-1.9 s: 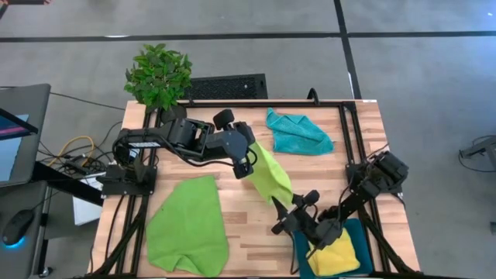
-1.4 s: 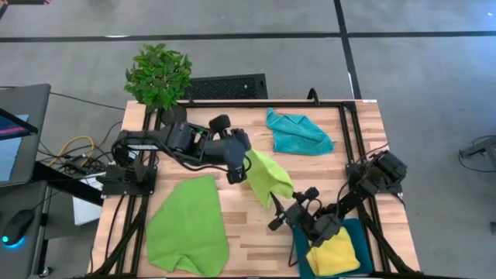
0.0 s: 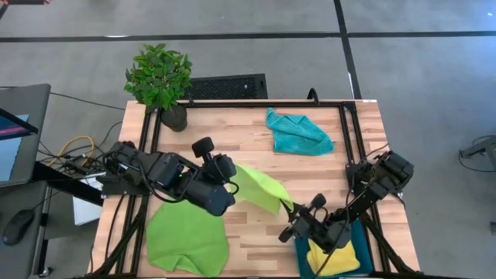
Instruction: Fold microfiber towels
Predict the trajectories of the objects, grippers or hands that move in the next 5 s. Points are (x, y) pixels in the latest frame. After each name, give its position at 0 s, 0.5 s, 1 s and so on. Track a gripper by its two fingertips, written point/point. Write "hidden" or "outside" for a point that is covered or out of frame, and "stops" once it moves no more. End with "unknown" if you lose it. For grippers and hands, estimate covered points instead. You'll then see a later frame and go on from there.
lime green towel: (259, 188) (263, 198) (262, 182) (261, 165) (260, 150) (258, 142) (259, 155) (263, 175) (265, 187) stops
robot's left gripper: (234, 166)/(234, 166) (229, 181)/(229, 181) (220, 168)/(220, 168) (220, 140)/(220, 140) (235, 142)/(235, 142) (242, 118)/(242, 118) (232, 153)/(232, 153) (226, 192)/(226, 192) (225, 218)/(225, 218) (233, 202)/(233, 202) (236, 179)/(236, 179)
robot's right gripper: (281, 198)/(282, 198) (288, 189)/(288, 189) (300, 158)/(300, 158) (294, 135)/(294, 135) (281, 135)/(281, 135) (277, 116)/(277, 116) (283, 145)/(283, 145) (294, 182)/(294, 182) (299, 203)/(299, 203) (298, 190)/(298, 190) (299, 174)/(299, 174)

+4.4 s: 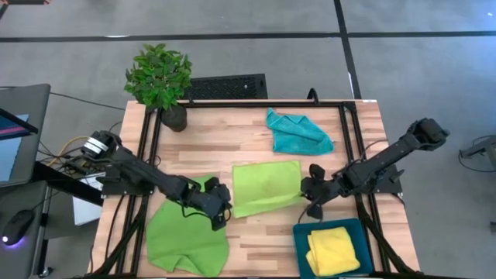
lime green towel: (267, 188) (267, 185) (267, 181) (267, 179) (268, 179) (268, 179) (267, 179) (269, 178) (276, 177) (281, 177) (285, 177)
robot's left gripper: (232, 207)/(232, 207) (236, 181)/(236, 181) (235, 176)/(236, 177) (235, 173)/(239, 180) (239, 192)/(240, 201) (241, 191)/(243, 199) (239, 193)/(240, 197) (247, 187)/(248, 188) (263, 179)/(263, 179) (274, 174)/(274, 174) (281, 173)/(281, 173)
robot's right gripper: (299, 194)/(299, 194) (298, 177)/(298, 176) (299, 173)/(300, 170) (297, 175)/(301, 165) (291, 174)/(295, 163) (289, 182)/(292, 171) (290, 184)/(293, 172) (293, 185)/(296, 173) (295, 182)/(298, 171) stops

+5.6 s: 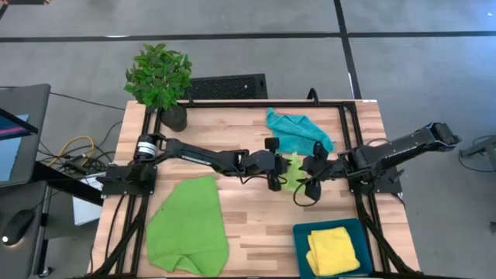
lime green towel: (288, 174) (288, 175) (288, 175) (288, 176) (287, 176) (285, 177) (286, 182) (289, 190) (298, 202) (316, 219) (327, 238)
robot's left gripper: (292, 160)/(292, 160) (289, 157)/(289, 157) (290, 161)/(290, 162) (291, 162)/(292, 169) (280, 167)/(280, 176) (275, 174)/(275, 183) (275, 176)/(275, 184) (274, 180)/(274, 189) (274, 188)/(274, 197) (274, 194)/(274, 203) (274, 193)/(274, 202)
robot's right gripper: (297, 180)/(299, 169) (297, 181)/(300, 169) (298, 181)/(300, 169) (298, 181)/(300, 169) (300, 187)/(300, 174) (304, 195)/(301, 183) (304, 191)/(302, 181) (303, 191)/(302, 191) (313, 206)/(313, 206) (332, 232)/(332, 232) (342, 256)/(341, 255)

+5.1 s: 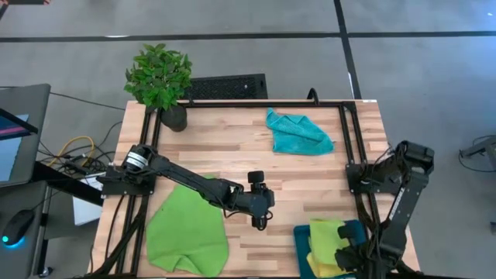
robot's left gripper: (274, 193)/(274, 202) (275, 193)/(276, 202) (275, 193)/(276, 202) (275, 193)/(275, 202) (276, 168)/(278, 177) (272, 141)/(277, 146) (273, 146)/(278, 151) (273, 148)/(277, 153) (275, 145)/(279, 150) (273, 143)/(277, 148) (274, 147)/(274, 148)
robot's right gripper: (343, 260)/(343, 259) (344, 266)/(344, 265) (343, 269)/(341, 260) (349, 272)/(344, 256) (335, 246)/(331, 230) (325, 226)/(323, 210) stops

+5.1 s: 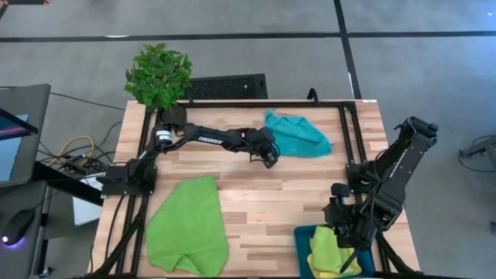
teal towel: (295, 136) (283, 153) (269, 171) (268, 173) (267, 173) stops
robot's left gripper: (272, 151)/(272, 151) (261, 170)/(261, 170) (245, 191)/(245, 191) (246, 192)/(246, 194) (245, 190)/(247, 197) (243, 192)/(245, 199) (242, 191)/(245, 198) (242, 191)/(245, 198) (242, 191)/(245, 199) (242, 191)/(245, 198) (254, 193)/(257, 200)
robot's right gripper: (325, 224)/(323, 209) (318, 217)/(318, 202) (309, 210)/(308, 195) (308, 209)/(307, 195) (306, 200)/(303, 187) (308, 189)/(305, 177) (307, 187)/(304, 175) (306, 189)/(301, 177) (307, 189)/(304, 178) (305, 182)/(305, 181) (299, 178)/(299, 177)

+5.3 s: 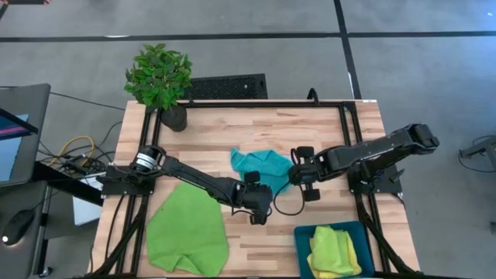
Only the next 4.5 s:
teal towel: (263, 171) (260, 170) (260, 170) (260, 170) (260, 170) (260, 170) (260, 168) (260, 166) (271, 129) (271, 140)
robot's left gripper: (266, 193)/(267, 201) (275, 183)/(277, 190) (274, 174)/(278, 181) (272, 181)/(275, 188) (255, 192)/(257, 199) (249, 192)/(251, 198) (243, 196)/(243, 196) (241, 170)/(241, 170) (237, 127)/(237, 127) (240, 139)/(240, 139)
robot's right gripper: (297, 176)/(297, 176) (292, 168)/(292, 168) (291, 168)/(291, 168) (291, 168)/(291, 168) (291, 168)/(291, 167) (291, 168)/(291, 167) (295, 167)/(295, 167) (297, 160)/(297, 160) (302, 124)/(302, 124) (304, 136)/(304, 136)

